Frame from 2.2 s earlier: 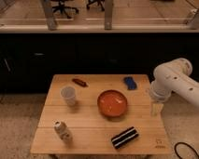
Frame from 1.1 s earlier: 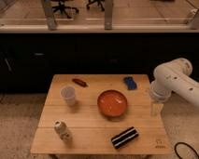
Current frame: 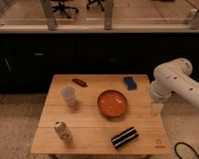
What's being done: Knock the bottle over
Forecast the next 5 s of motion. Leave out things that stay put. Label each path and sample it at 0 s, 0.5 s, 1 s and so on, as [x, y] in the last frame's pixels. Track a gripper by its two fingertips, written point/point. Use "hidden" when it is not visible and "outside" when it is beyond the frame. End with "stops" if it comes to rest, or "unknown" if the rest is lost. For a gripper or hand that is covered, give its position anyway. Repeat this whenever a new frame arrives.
robot's right gripper: [153, 113]/[147, 91] [153, 113]/[147, 91] [149, 114]/[143, 91] [141, 114]/[133, 92] [131, 115]/[122, 93] [122, 115]/[112, 95] [117, 117]/[105, 95] [109, 117]/[96, 96] [104, 117]/[90, 97] [101, 117]/[87, 98] [96, 115]/[85, 101]

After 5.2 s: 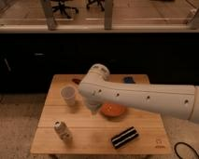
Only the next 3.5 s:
small white bottle: [63, 132] [63, 132] [63, 132] [63, 132] [63, 132] [62, 132] [59, 139] [58, 153]
robot's right gripper: [94, 114]/[87, 104] [88, 111]/[87, 110] [85, 114]/[83, 112] [81, 118]/[79, 117] [75, 121]/[73, 119] [66, 122]/[64, 121] [58, 122]/[57, 120] [58, 120]/[57, 119]

